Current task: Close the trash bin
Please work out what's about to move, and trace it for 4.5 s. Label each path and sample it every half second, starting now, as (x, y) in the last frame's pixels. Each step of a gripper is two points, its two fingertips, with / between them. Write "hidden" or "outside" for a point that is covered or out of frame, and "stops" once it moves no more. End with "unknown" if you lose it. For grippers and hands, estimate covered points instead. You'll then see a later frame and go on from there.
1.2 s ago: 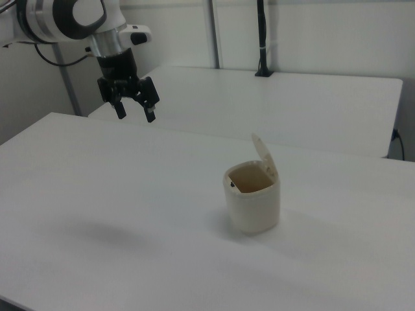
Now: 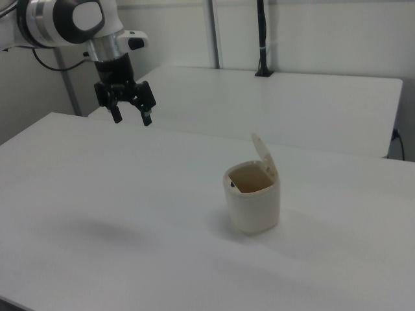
cream trash bin lid: (265, 157) (265, 157) (265, 157) (263, 159) (260, 161) (257, 164) (253, 170) (251, 176) stops
gripper: (148, 124)/(121, 122) (142, 129)/(133, 128) (163, 129)/(163, 129) (237, 120)/(236, 119) (279, 127)/(279, 127) (273, 147)/(273, 147) (239, 172)/(239, 172) (236, 183)/(236, 183) (228, 164)/(228, 164) (162, 134)/(162, 134)

